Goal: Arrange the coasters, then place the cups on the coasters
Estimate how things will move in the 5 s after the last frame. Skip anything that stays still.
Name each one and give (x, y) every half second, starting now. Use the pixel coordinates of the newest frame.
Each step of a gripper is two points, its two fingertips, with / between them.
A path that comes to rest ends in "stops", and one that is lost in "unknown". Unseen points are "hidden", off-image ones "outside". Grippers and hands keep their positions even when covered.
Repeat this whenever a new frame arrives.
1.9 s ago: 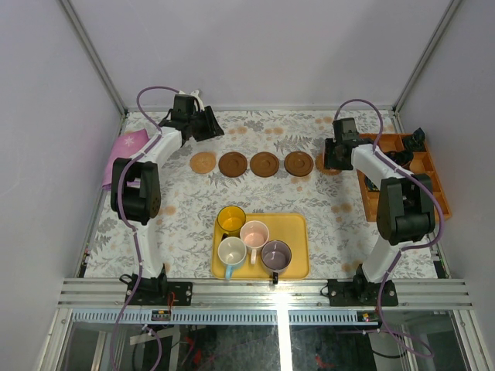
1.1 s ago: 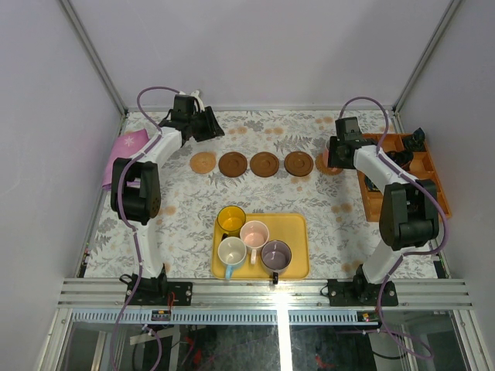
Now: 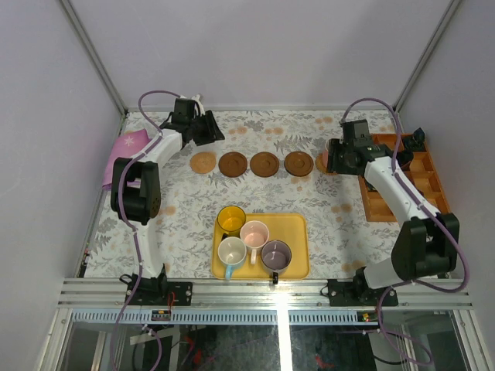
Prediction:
purple mug with black handle: (275, 257) (275, 257) (275, 257) (275, 257) (281, 243) (285, 229) (285, 229) (285, 229) (286, 229) (289, 228) (291, 228)
robot's left gripper: (212, 139)/(221, 136) (211, 148)/(221, 145) (209, 159)/(220, 156) (211, 158)/(222, 155) stops
robot's right gripper: (328, 170)/(341, 170) (294, 206)/(305, 203) (278, 239)/(290, 233) (279, 246)/(287, 242) (294, 232)/(296, 231) (293, 219)/(301, 214) (285, 203)/(311, 193) (278, 216)/(303, 207) (271, 224)/(296, 214) (275, 230)/(299, 221) (278, 232)/(303, 221)

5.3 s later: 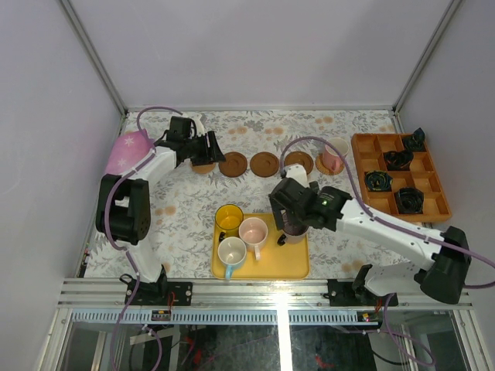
purple mug with black handle: (292, 227) (292, 227) (292, 227) (289, 226) (282, 224) stops
robot's right gripper: (282, 219)/(308, 211) (313, 226)/(313, 226) (319, 226)/(319, 226) (309, 223)/(309, 223) (300, 210)/(300, 210) (285, 200)/(288, 199) (289, 201)/(317, 198) (281, 225)/(307, 219) (274, 237)/(299, 228) (281, 243)/(306, 234) (286, 240)/(300, 234)

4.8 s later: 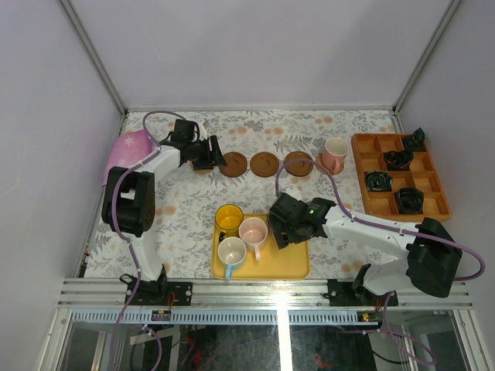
purple mug with black handle: (280, 223) (281, 223) hidden hidden hidden hidden hidden (301, 153) stops
robot's left gripper: (213, 167)/(226, 164) (213, 167)/(226, 164) (213, 167)/(226, 164) (213, 167)/(226, 164) (214, 163)/(227, 160) (214, 157)/(228, 154) stops
robot's right gripper: (283, 242)/(307, 234) (283, 241)/(295, 236) (286, 241)/(288, 240) (291, 238)/(295, 237) (304, 207)/(308, 207) (309, 175)/(312, 175) (305, 169)/(309, 168) (303, 171)/(306, 171) (301, 174)/(304, 174) (300, 174)/(303, 174) (298, 171)/(306, 171)

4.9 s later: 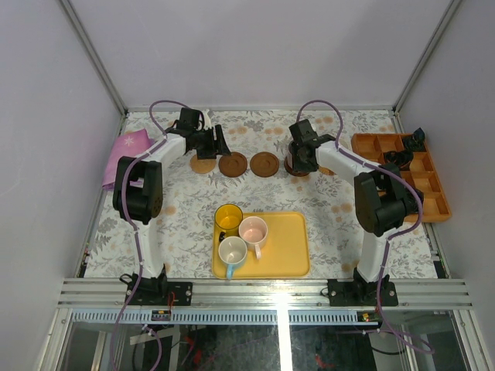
robot's left gripper: (216, 156)/(229, 153) (216, 158)/(229, 154) (216, 158)/(229, 155) (216, 158)/(229, 155) (215, 158)/(229, 155) (210, 158)/(225, 155) (209, 165)/(225, 163) (205, 174)/(222, 173) (203, 188)/(220, 188) (201, 194)/(218, 194) (201, 195)/(219, 195)
robot's right gripper: (298, 171)/(306, 171) (298, 171)/(306, 171) (298, 172)/(304, 172) (296, 172)/(302, 172) (296, 173)/(307, 173) (299, 158)/(325, 159) (289, 162)/(313, 160) (272, 226)/(291, 216) (262, 249)/(282, 236) (252, 249)/(271, 236) (257, 251)/(271, 241)

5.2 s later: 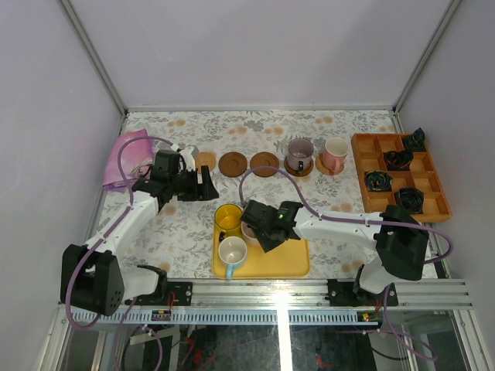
pale pink mug: (255, 230) hidden hidden hidden (266, 155) stops
robot's left gripper: (201, 196)/(219, 195) (202, 195)/(220, 195) (204, 177)/(223, 177) (207, 160)/(225, 158) (206, 162)/(224, 159) (205, 162)/(223, 159) (206, 162)/(224, 159) (205, 162)/(224, 159) (205, 162)/(224, 159) (199, 171)/(217, 169) (204, 210)/(222, 208)
robot's right gripper: (265, 247)/(269, 245) (274, 238)/(277, 237) (276, 194)/(279, 194) (270, 172)/(273, 172) (270, 170)/(273, 169) (267, 171)/(270, 171) (266, 172)/(269, 172) (263, 170)/(270, 169) (263, 173)/(274, 172) (269, 169)/(281, 168) (269, 172)/(281, 170)

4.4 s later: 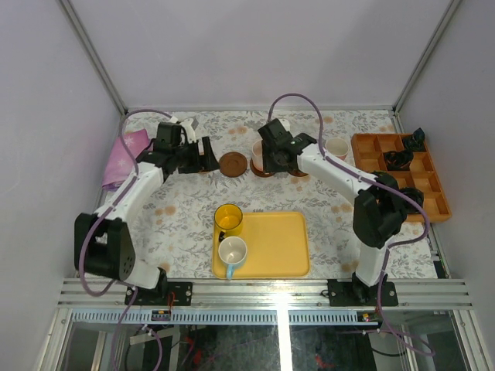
yellow mug with black handle: (229, 220) (229, 220) (229, 220) (229, 220) (229, 220) (229, 219) (228, 217) (229, 199) (226, 172) (226, 157) (231, 154)
robot's left gripper: (200, 168)/(219, 166) (202, 204)/(221, 203) (211, 221)/(229, 219) (212, 230)/(230, 228) (215, 233)/(228, 232) (220, 237)/(226, 236) (222, 234)/(225, 234) (222, 206)/(225, 206) (219, 174)/(222, 174) (224, 160)/(227, 160) (227, 155)/(230, 155)
robot's right gripper: (268, 170)/(280, 169) (270, 173)/(282, 171) (268, 172)/(279, 170) (268, 172)/(279, 170) (268, 171)/(278, 169) (268, 171)/(278, 169) (268, 172)/(278, 170) (269, 169)/(279, 167) (274, 164)/(282, 162) (278, 159)/(285, 157) (280, 158)/(287, 157)

